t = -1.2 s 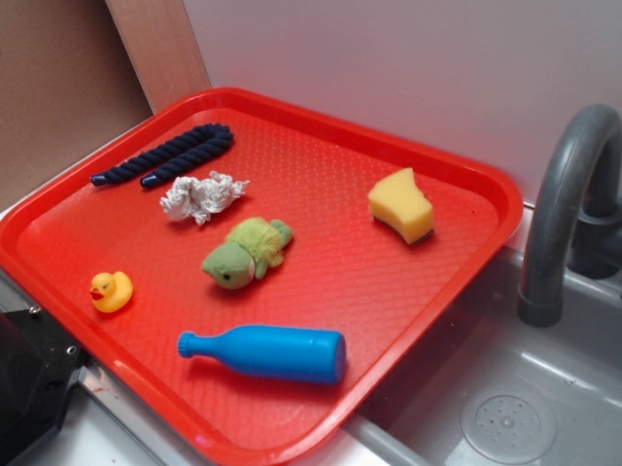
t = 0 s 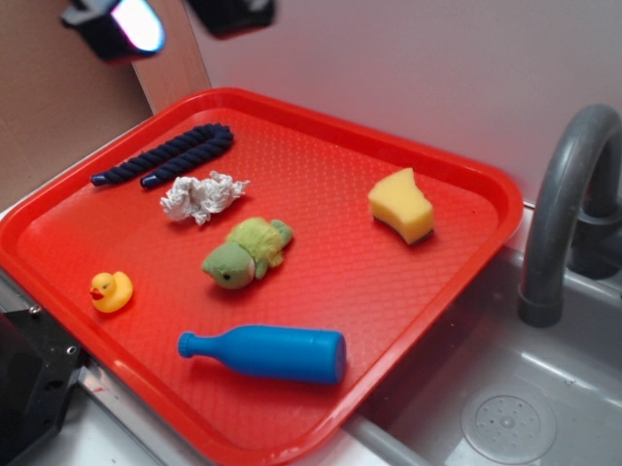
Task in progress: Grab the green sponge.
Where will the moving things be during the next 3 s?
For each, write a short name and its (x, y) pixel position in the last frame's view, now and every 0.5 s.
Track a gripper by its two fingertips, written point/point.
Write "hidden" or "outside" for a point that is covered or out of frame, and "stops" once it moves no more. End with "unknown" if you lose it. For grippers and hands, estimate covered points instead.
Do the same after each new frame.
yellow sponge with green scouring pad: (400, 206) (400, 206) (400, 206) (399, 206) (396, 207) (376, 169) hidden
robot's right gripper: (167, 56)/(251, 30) (287, 86)/(379, 45) (348, 152)/(431, 124) (378, 207)/(457, 183) (381, 223)/(435, 209) (366, 131)/(402, 128) outside

